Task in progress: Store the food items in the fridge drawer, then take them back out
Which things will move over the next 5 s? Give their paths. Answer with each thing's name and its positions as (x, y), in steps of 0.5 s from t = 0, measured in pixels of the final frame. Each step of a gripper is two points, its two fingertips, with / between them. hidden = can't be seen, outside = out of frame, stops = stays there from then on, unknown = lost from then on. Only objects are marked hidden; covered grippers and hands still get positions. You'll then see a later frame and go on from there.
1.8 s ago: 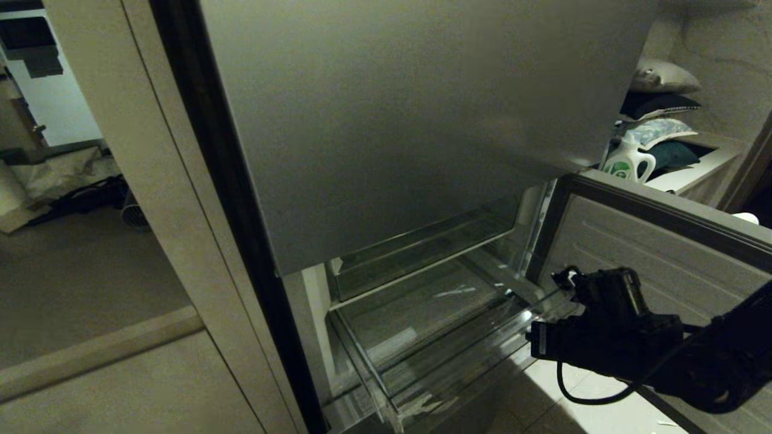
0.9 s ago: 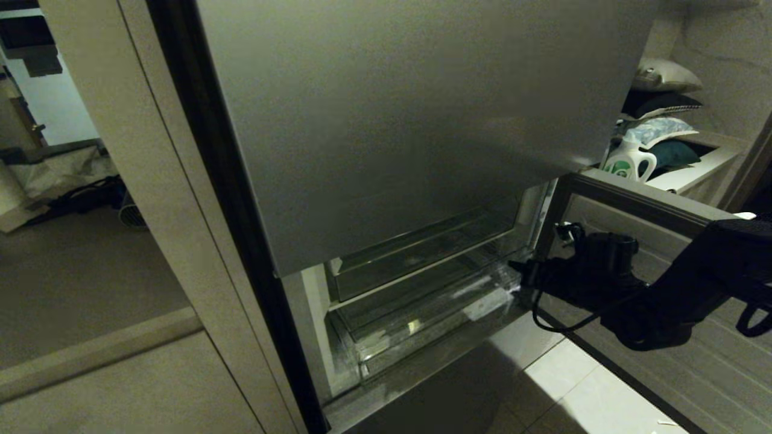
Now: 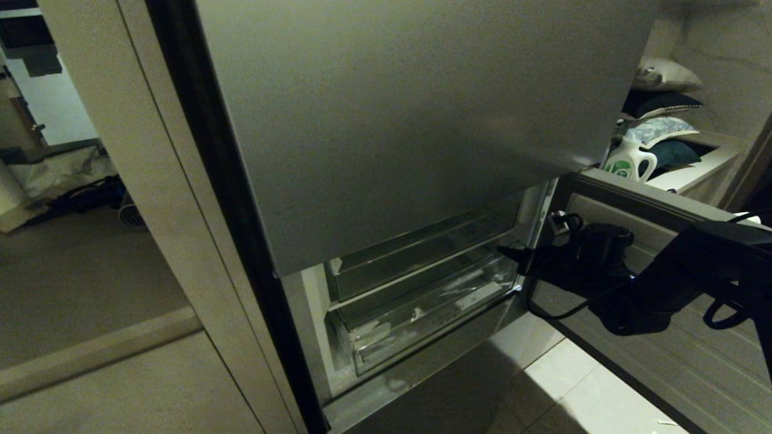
clear plastic fridge drawer: (425, 305) (425, 305) (425, 305) (425, 305) (425, 305) (423, 292) (420, 280) (413, 268) (327, 278) (301, 282) (299, 282)
small silver fridge door: (673, 304) (673, 304) (673, 304) (673, 304) (673, 304) (669, 296) (665, 288) (655, 279) (572, 254) (548, 247) (548, 247)
robot's right gripper: (501, 249)/(501, 249) (530, 254)/(530, 254) (672, 319)/(674, 319) outside outside outside outside outside outside outside outside

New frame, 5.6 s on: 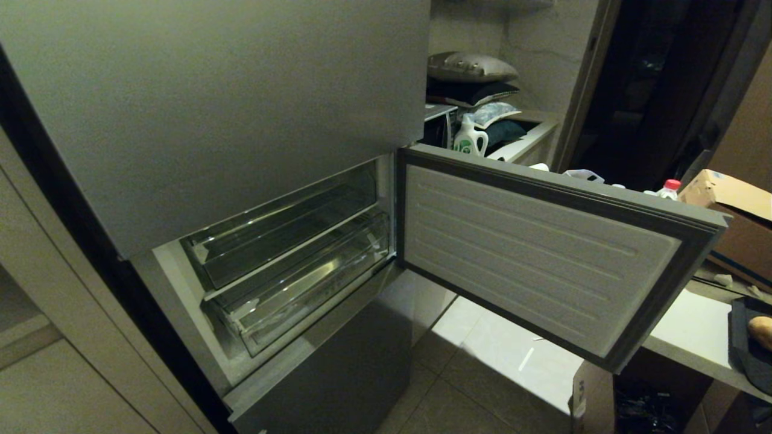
small silver fridge door: (548, 247) (548, 247) (549, 247) (549, 247) (549, 247) (549, 248) (551, 254) (553, 259) (552, 271) (548, 286) (542, 294)
robot's right gripper: outside outside outside (744, 243)/(745, 244) (730, 244)/(731, 244) (719, 246)/(719, 247) (717, 251)/(718, 251) (723, 252)/(724, 252) (728, 270)/(729, 270) (763, 242)/(764, 243) (687, 229)/(688, 229)

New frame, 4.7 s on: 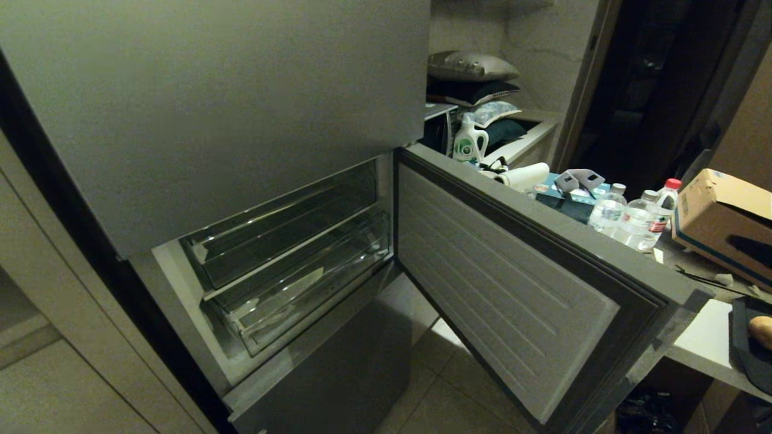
small silver fridge door: (545, 291) (540, 297) (538, 298) (537, 299) (513, 308) (464, 315) (392, 317) (326, 310) (294, 287) (280, 272) (280, 272)
robot's right gripper: (737, 240)/(737, 240) (653, 220)/(653, 220) (606, 210)/(606, 211) (577, 224)/(577, 225) (541, 235)/(541, 236) (487, 256)/(488, 257) (433, 264)/(434, 264) (367, 261)/(368, 260) (345, 248)/(346, 247) (338, 238)/(339, 238) (403, 218)/(404, 218)

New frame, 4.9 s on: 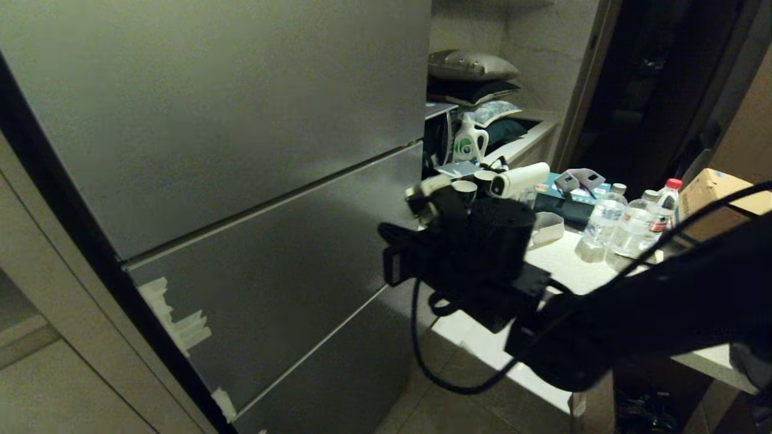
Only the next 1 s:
robot's right gripper: (384, 225)/(385, 224) (665, 240)/(667, 240) outside

